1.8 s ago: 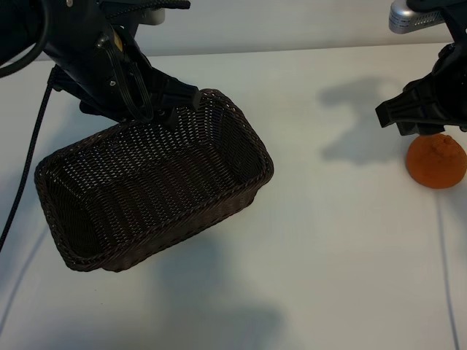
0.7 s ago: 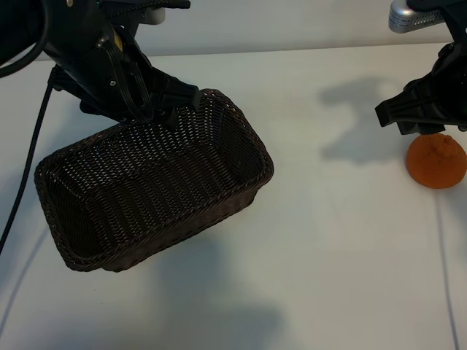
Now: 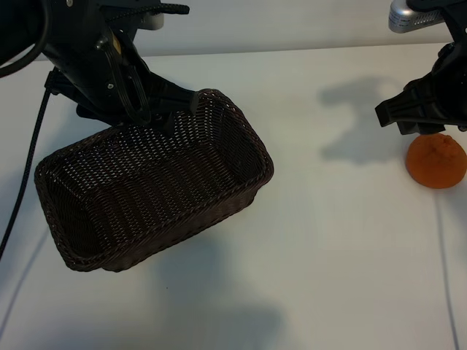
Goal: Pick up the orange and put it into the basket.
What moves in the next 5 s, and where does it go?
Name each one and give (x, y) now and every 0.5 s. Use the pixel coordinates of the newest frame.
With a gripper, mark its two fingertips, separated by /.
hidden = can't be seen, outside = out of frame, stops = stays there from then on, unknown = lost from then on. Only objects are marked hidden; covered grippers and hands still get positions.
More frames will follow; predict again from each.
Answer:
dark brown wicker basket: (154, 181) (154, 181) (154, 181) (154, 181) (154, 181) (154, 181) (157, 179) (165, 176) (176, 181) (164, 188) (167, 165)
robot's left gripper: (132, 122)/(172, 128) (78, 134)/(122, 142) (9, 194)/(58, 186) (1, 215)/(46, 200) (25, 211)/(67, 196) (51, 228)/(90, 214) (63, 242)/(97, 230) (78, 232)/(92, 227) (89, 227)/(100, 223) (65, 219)/(75, 216) (69, 189)/(78, 186)
robot's right gripper: (404, 125)/(433, 117) (406, 129)/(434, 121) (407, 131)/(435, 122) (409, 135)/(437, 126) (409, 139)/(437, 130) (410, 141)/(438, 132) (409, 141)/(438, 132) (406, 142)/(434, 133) stops

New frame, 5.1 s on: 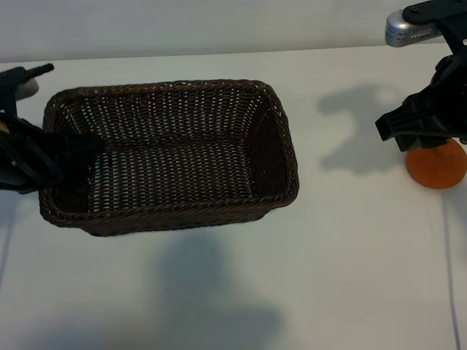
dark brown wicker basket: (169, 157) (184, 122) (229, 113) (249, 119) (250, 126) (250, 119) (250, 124) stops
robot's left gripper: (68, 180)/(78, 177) (80, 135)/(89, 133) (135, 115)/(143, 113) (163, 130)/(171, 128) (166, 138)/(174, 136) (166, 134)/(174, 132) (167, 139)/(175, 137) (168, 136)/(175, 134) (169, 141)/(176, 139) (165, 145)/(182, 140) (150, 135)/(186, 123)

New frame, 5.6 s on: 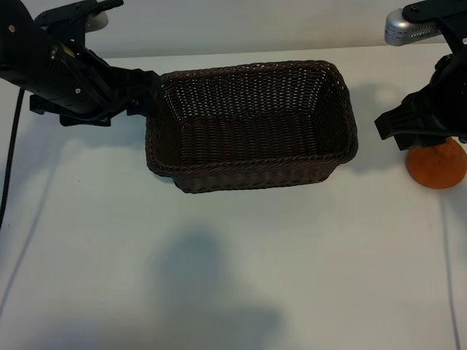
robot's left gripper: (115, 117)/(154, 110) (38, 104)/(81, 96) outside outside outside outside outside outside outside outside outside
robot's right gripper: (402, 141)/(430, 133) (402, 141)/(430, 134) (401, 142)/(429, 134) (402, 142)/(429, 134) (402, 142)/(429, 134) (402, 142)/(429, 133) (401, 141)/(429, 133) (400, 139)/(427, 130) (400, 138)/(427, 129) (393, 117)/(420, 108) (415, 116)/(463, 102)

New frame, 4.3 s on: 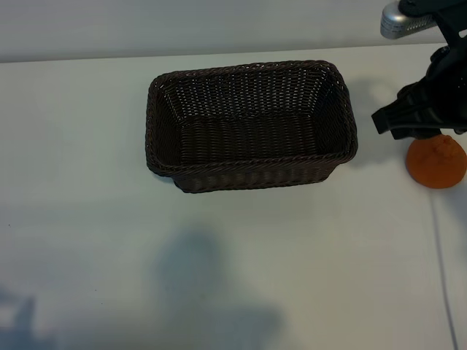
orange: (436, 160) (436, 160) (436, 160) (436, 160) (447, 145) (457, 128) (447, 110) (374, 99) (299, 104) (272, 115) (270, 129)
robot's right gripper: (396, 129)/(423, 121) (400, 118)/(440, 105) (425, 117)/outside (418, 144)/(458, 141) (434, 151)/(454, 150) (452, 140)/(458, 140) outside (371, 66)/(377, 64) (278, 84)/(284, 82) (264, 104)/(270, 101) (266, 133)/(270, 131)

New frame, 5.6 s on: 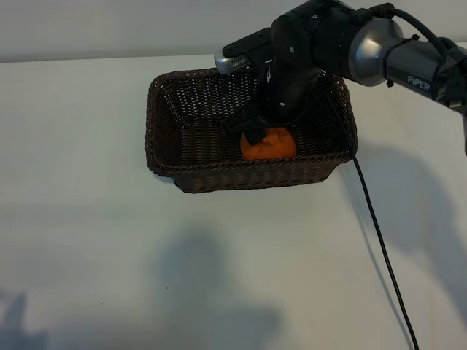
robot's right gripper: (252, 140)/(283, 126) (250, 105)/(284, 91) (300, 61)/(336, 49) outside outside outside outside outside outside outside outside

